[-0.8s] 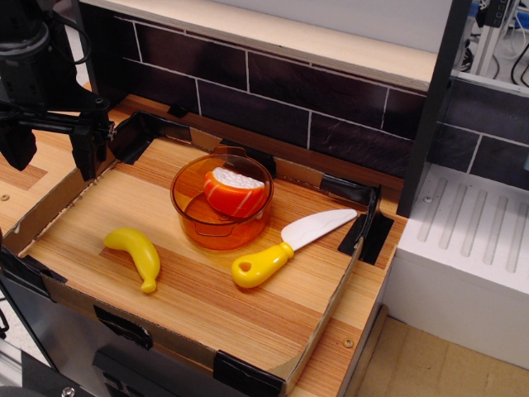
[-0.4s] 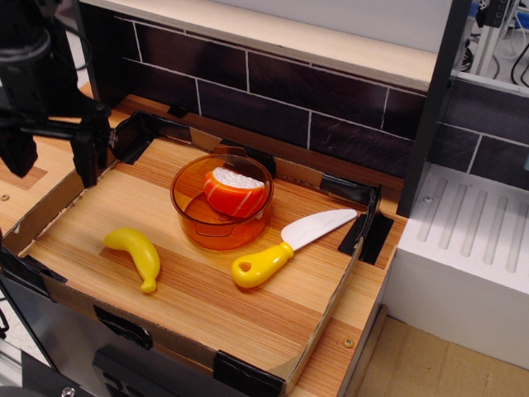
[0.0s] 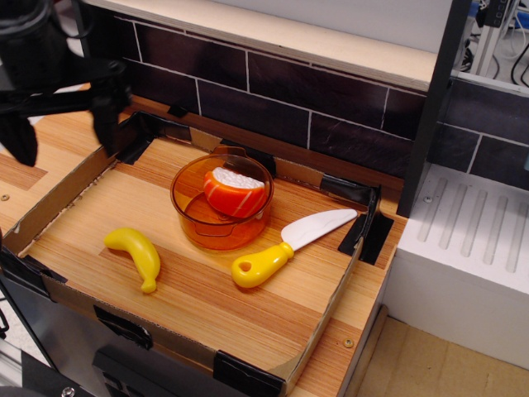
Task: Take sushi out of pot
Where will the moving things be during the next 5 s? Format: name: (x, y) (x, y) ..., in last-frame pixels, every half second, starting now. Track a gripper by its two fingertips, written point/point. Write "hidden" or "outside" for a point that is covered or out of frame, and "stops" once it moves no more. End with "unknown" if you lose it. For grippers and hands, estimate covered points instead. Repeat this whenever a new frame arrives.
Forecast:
orange and white salmon sushi: (235, 192) (235, 192) (235, 192) (235, 192) (235, 192) (235, 192) (237, 197) (239, 204) (233, 178) (197, 165) (186, 219)
black robot gripper: (29, 165)/(110, 154) (86, 163)/(147, 137) (143, 161)/(184, 119) (185, 181)/(216, 137) (199, 201)/(230, 158) (209, 217)/(242, 174) (214, 224)/(245, 184) (218, 228)/(247, 191) (211, 198)/(238, 164) (170, 186)/(204, 151) (156, 240)/(196, 204)

